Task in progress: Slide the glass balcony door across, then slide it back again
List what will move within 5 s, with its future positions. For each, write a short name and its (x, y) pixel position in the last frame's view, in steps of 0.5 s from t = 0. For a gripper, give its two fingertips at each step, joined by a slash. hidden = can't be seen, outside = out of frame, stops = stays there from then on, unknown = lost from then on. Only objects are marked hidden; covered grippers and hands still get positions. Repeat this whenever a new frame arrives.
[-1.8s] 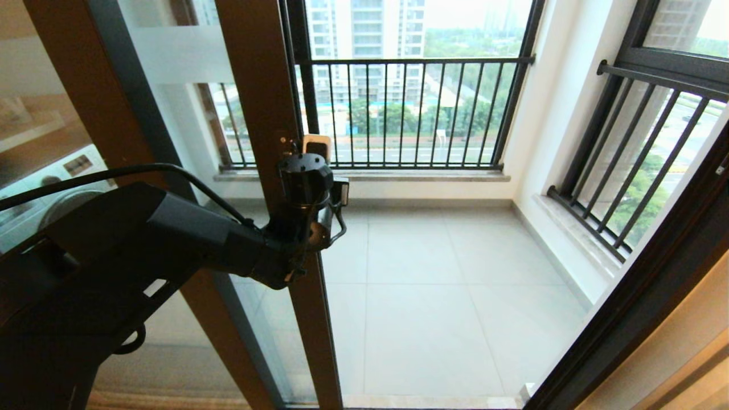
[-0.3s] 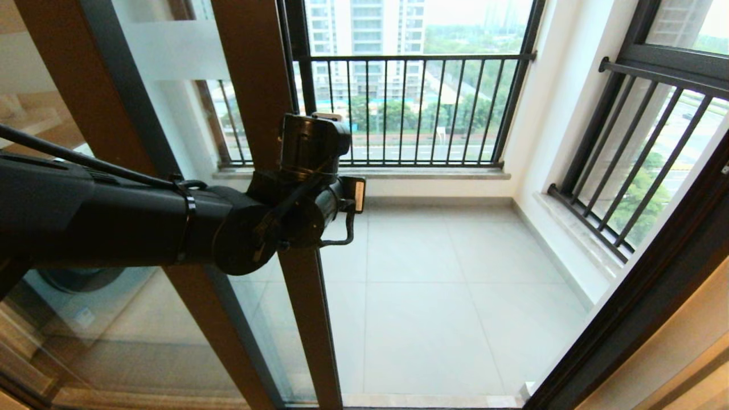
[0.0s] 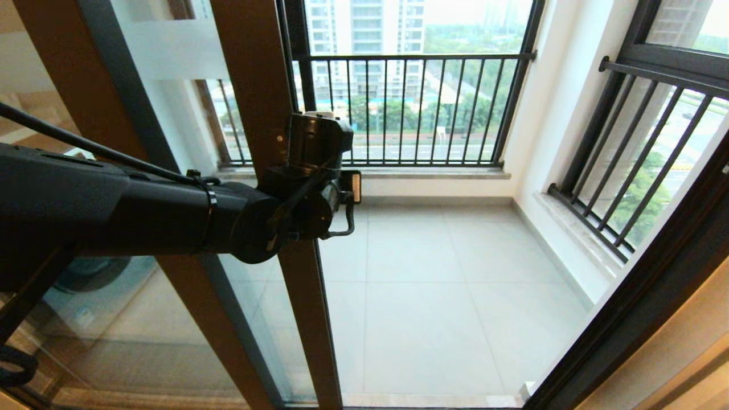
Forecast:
sliding glass balcony door: (235, 194) (235, 194) (235, 194) (234, 194) (233, 194) (232, 194) (224, 194) (214, 194) (207, 194) (202, 194) (197, 194)
robot's left gripper: (338, 167)/(339, 167) (331, 177)/(333, 177) (330, 167)/(332, 167) (321, 166)/(322, 166) (312, 162)/(314, 162) (304, 159)/(306, 159) (294, 156)/(296, 156) (290, 156)/(292, 155) (284, 155)/(286, 155) (276, 153)/(278, 153) (271, 153)/(273, 153)

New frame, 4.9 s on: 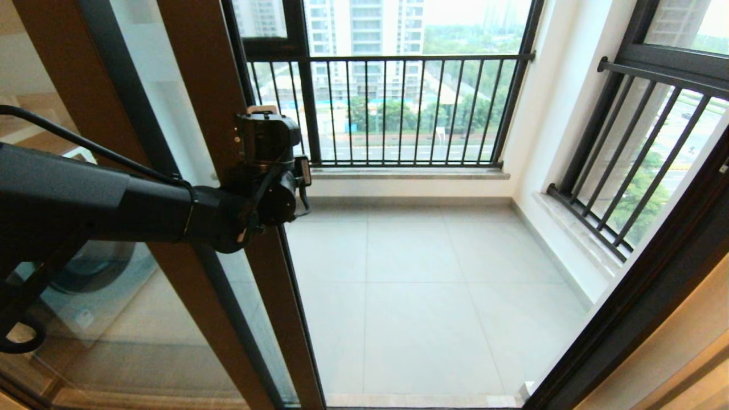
sliding glass balcony door: (198, 194) (192, 194) (188, 194) (184, 194) (182, 194) (180, 194) (176, 194) (169, 194) stops
robot's left gripper: (273, 153)/(275, 153) (269, 154)/(271, 154) (262, 152)/(264, 152) (258, 151)/(260, 151) (257, 151)/(258, 151) (252, 150)/(254, 150) (246, 151)/(248, 151) (242, 151)/(244, 150) (271, 136)/(273, 136) (266, 146)/(268, 146) (234, 191)/(236, 191)

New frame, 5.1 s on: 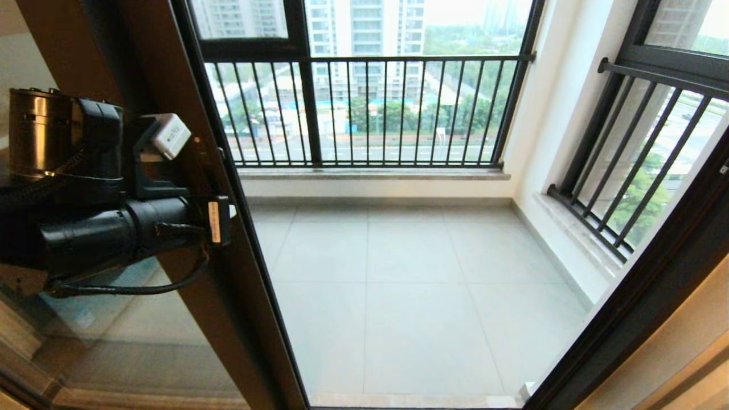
robot's left gripper: (234, 197)/(236, 197) (215, 193)/(217, 193) (213, 193)/(235, 192) (205, 189)/(251, 187) (208, 188)/(261, 185) (213, 189)/(268, 187) (217, 178)/(272, 176) (223, 181)/(277, 178) (229, 180)/(282, 178) (237, 180)/(290, 179) (248, 178)/(301, 176)

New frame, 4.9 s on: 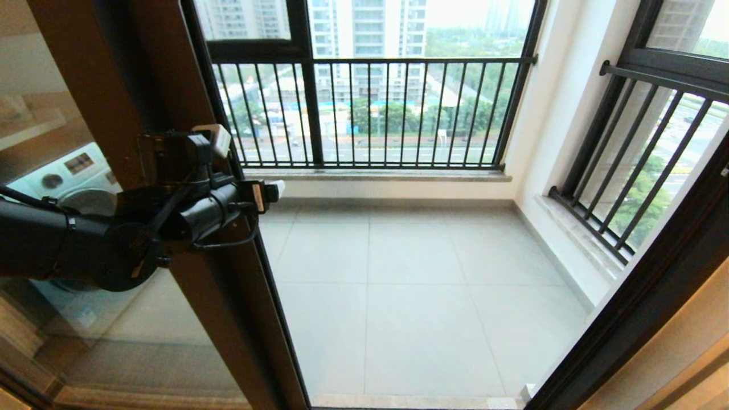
sliding glass balcony door: (170, 196) (177, 196) (194, 195) (211, 195) (221, 195) (225, 194) (230, 194) stops
robot's left gripper: (247, 177)/(299, 176) (258, 182)/(311, 181) (268, 184)/(322, 185) (281, 189)/(335, 191) (291, 184)/(346, 187) (299, 185)/(355, 189) (303, 184)/(359, 188) (305, 182)/(362, 186) (304, 182)/(361, 187) (296, 177)/(356, 182) (260, 172)/(327, 179)

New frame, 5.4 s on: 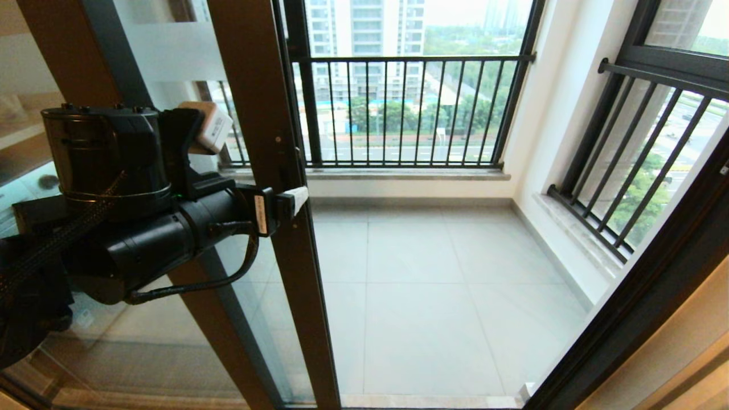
sliding glass balcony door: (233, 194) (233, 194) (233, 194) (233, 194) (233, 194) (233, 194) (236, 194) (243, 195) (253, 194) (262, 194) (274, 194)
robot's left gripper: (246, 173)/(314, 180) (251, 174)/(292, 178) (281, 178)/(283, 178) (286, 185)/(288, 185) (291, 179)/(293, 179) (297, 182)/(299, 182) (302, 183)/(303, 183) (312, 187)/(314, 187) (325, 191)/(327, 192) (337, 185)/(339, 185) (343, 189)/(344, 189)

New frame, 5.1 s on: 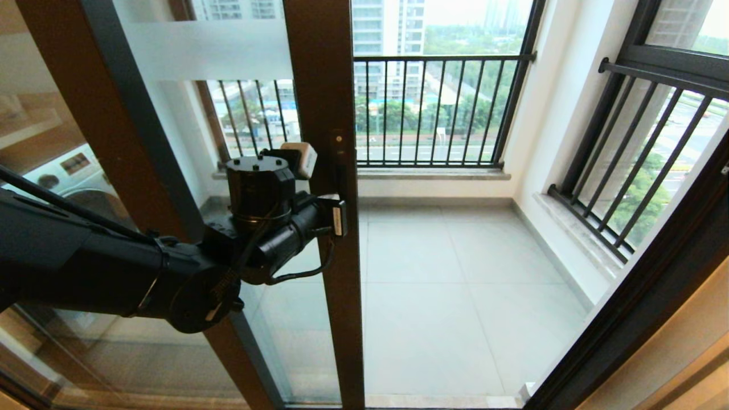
robot's left gripper: (343, 189)/(345, 189) (349, 189)/(351, 189) (352, 187)/(354, 187) (354, 199)/(356, 200) (358, 187)/(360, 187) (346, 180)/(348, 181) (349, 178)/(351, 178) (350, 178)/(352, 178) (353, 177)/(354, 177) (362, 176)/(364, 176) (367, 176)/(368, 176)

